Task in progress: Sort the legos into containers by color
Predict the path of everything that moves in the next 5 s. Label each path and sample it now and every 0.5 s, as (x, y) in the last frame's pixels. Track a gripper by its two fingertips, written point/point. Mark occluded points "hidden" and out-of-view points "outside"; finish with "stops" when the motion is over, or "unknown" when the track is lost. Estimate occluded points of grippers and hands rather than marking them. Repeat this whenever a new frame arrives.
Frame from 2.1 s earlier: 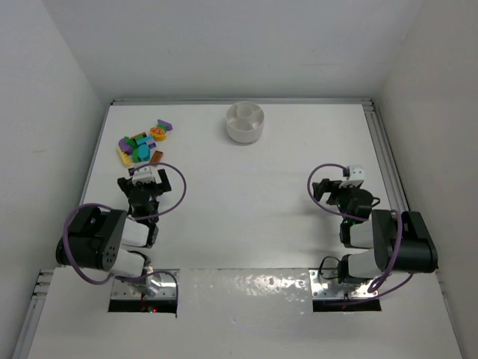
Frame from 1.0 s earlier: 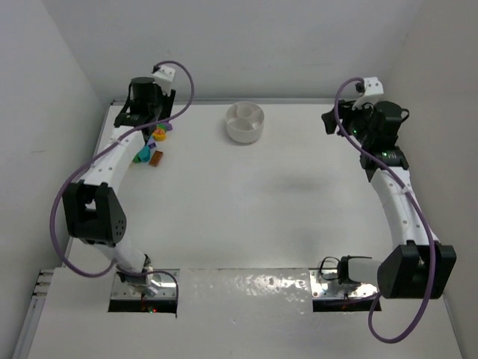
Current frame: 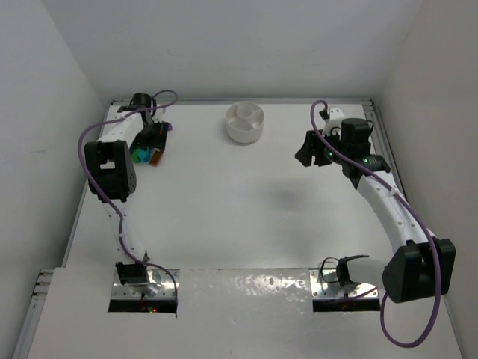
brown lego plate: (156, 158) (156, 158) (157, 158) (163, 154) (189, 114) (232, 98) (231, 103) (231, 113) (234, 119) stops
robot's left gripper: (149, 150)/(164, 152) (155, 151)/(167, 153) (156, 155)/(165, 157) (161, 156)/(168, 156) (195, 101)/(201, 102) (232, 93)/(238, 93) (231, 94)/(237, 95) (231, 106)/(237, 107) (228, 104)/(241, 107) (203, 85)/(222, 88) (102, 126)/(122, 126)
robot's right gripper: (296, 155)/(310, 152) (296, 157)/(309, 155) (297, 157)/(310, 154) (298, 158)/(312, 156) (296, 160)/(309, 158) (295, 163)/(308, 161) (295, 166)/(307, 165) (295, 169)/(308, 167) (295, 169)/(308, 168) (295, 166)/(307, 165) (277, 173)/(288, 169)

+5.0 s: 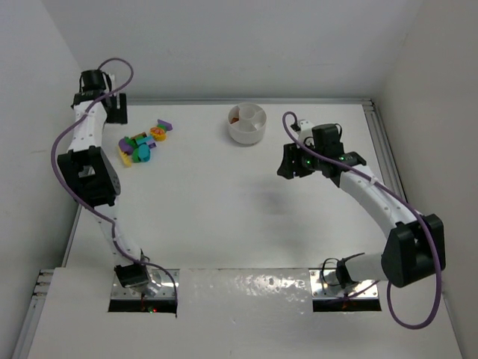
rounded teal lego brick: (143, 153) (144, 153) (144, 153) (144, 152) (144, 152) (145, 151) (145, 151) (159, 136) (200, 126) (226, 127) (234, 131)
robot's left gripper: (101, 121)/(123, 121) (128, 152)/(137, 153) (131, 157)/(141, 158) (133, 160)/(140, 161) (128, 156)/(143, 159) (133, 152)/(146, 157) (135, 153)/(145, 157) (138, 145)/(148, 150) (205, 122)/(212, 131) (223, 129)/(228, 139) (224, 130)/(229, 140)
robot's right gripper: (278, 172)/(289, 169) (274, 173)/(285, 170) (273, 174)/(284, 171) (273, 175)/(284, 172) (272, 177)/(283, 173) (271, 177)/(282, 173) (272, 178)/(283, 174) (268, 166)/(280, 164) (243, 122)/(257, 126) (223, 124)/(236, 129) (226, 126)/(231, 128)

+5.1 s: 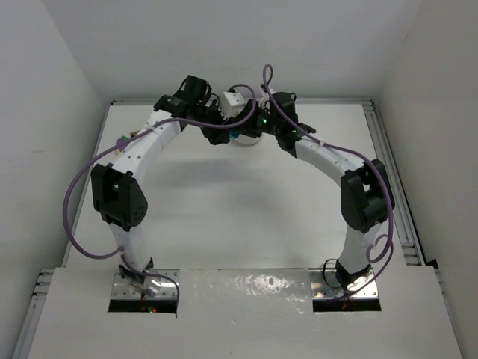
rounded teal lego brick: (235, 132) hidden hidden hidden hidden hidden (257, 123) stops
small green lego brick: hidden hidden (199, 136) (201, 137) (200, 137) (201, 137) (207, 132) (223, 119) hidden hidden hidden
robot's left gripper: (224, 131)/(229, 141) (215, 142)/(223, 150) (193, 131)/(203, 134) (194, 133)/(204, 136) (193, 132)/(204, 135) (193, 132)/(204, 135) (198, 130)/(208, 133) (230, 120)/(241, 122) (239, 123)/(250, 124) stops
robot's right gripper: (227, 126)/(232, 128) (260, 104)/(267, 106) (272, 109)/(279, 112) (263, 111)/(270, 113) (260, 113)/(267, 115) (257, 111)/(267, 115) (256, 108)/(268, 110) (268, 116)/(280, 118) (279, 128)/(292, 131) (283, 130)/(296, 133) (284, 132)/(297, 134)

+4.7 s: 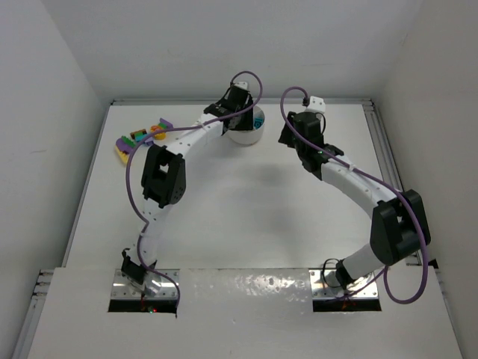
long yellow lego brick: (122, 156) (122, 156) (122, 156) (122, 156) (122, 156) (123, 156) (122, 157) (121, 158) (128, 151) (179, 138) (207, 148)
robot's left gripper: (239, 126)/(250, 126) (236, 125)/(253, 126) (227, 104)/(246, 105) (105, 124)/(130, 119) (104, 160)/(126, 152) (114, 162)/(128, 156) (121, 163)/(128, 160) (122, 163)/(125, 162) (127, 157)/(130, 155) (182, 141)/(184, 142) (210, 155)/(211, 157)
robot's right gripper: (283, 131)/(296, 134) (283, 132)/(296, 135) (280, 134)/(293, 136) (266, 136)/(279, 136) (256, 134)/(268, 133) (255, 133)/(267, 132) (256, 134)/(268, 133) (257, 134)/(270, 132) (248, 142)/(259, 137) (224, 145)/(233, 135) (216, 144)/(226, 130)

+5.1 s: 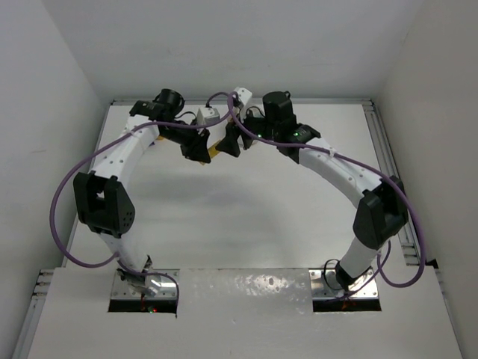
rounded teal lego brick: hidden (258, 123) hidden hidden (258, 123) (258, 123) (257, 125) (255, 127) (253, 128) (253, 129) (246, 131)
small green lego brick: hidden hidden hidden hidden (243, 131) (243, 131) (241, 131) (239, 131) (238, 131) (237, 130) (232, 127)
long yellow lego brick: (212, 152) (213, 153) (217, 149) (242, 130) (260, 92) (259, 99) (261, 104) (263, 100) (261, 100) (256, 110) (257, 121)
robot's left gripper: (210, 158)/(211, 161) (213, 160)/(213, 162) (213, 154)/(214, 158) (197, 130)/(215, 143) (178, 128)/(201, 137) (171, 136)/(194, 143) (171, 135)/(194, 143) (170, 136)/(193, 142) (170, 136)/(193, 143) (167, 136)/(191, 143) (166, 136)/(189, 143)
robot's right gripper: (216, 147)/(225, 132) (217, 149)/(220, 143) (220, 145)/(222, 143) (245, 128)/(247, 126) (264, 86)/(267, 85) (260, 96)/(262, 95) (259, 106)/(261, 105) (264, 103)/(266, 103) (262, 102)/(264, 101) (257, 114)/(260, 113) (254, 114)/(261, 111)

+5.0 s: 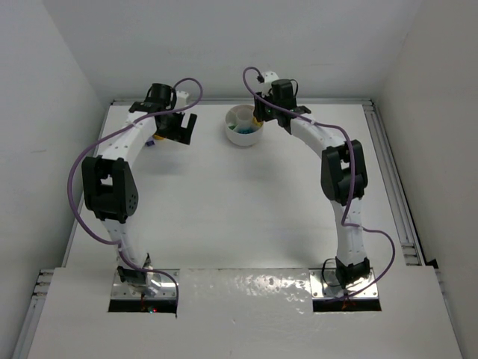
rounded purple and green lego piece: hidden hidden (128, 143) (128, 143) (128, 143) (128, 143) (128, 143) (129, 143) (131, 144) (134, 132) (167, 130)
robot's left gripper: (166, 136)/(189, 143) (157, 135)/(181, 141) (130, 133)/(149, 134) (105, 133)/(130, 138) (115, 137)/(136, 144) (116, 142)/(137, 148) (120, 144)/(134, 147) (122, 144)/(133, 146) (121, 146)/(132, 149) (124, 133)/(135, 137) (170, 126)/(179, 131)
robot's right gripper: (254, 114)/(261, 111) (255, 111)/(262, 109) (257, 108)/(264, 106) (256, 115)/(266, 111) (256, 119)/(266, 115) (257, 120)/(267, 116) (257, 121)/(267, 117) (257, 121)/(268, 117) (255, 122)/(265, 117) (239, 128)/(247, 121) (202, 141)/(209, 131)

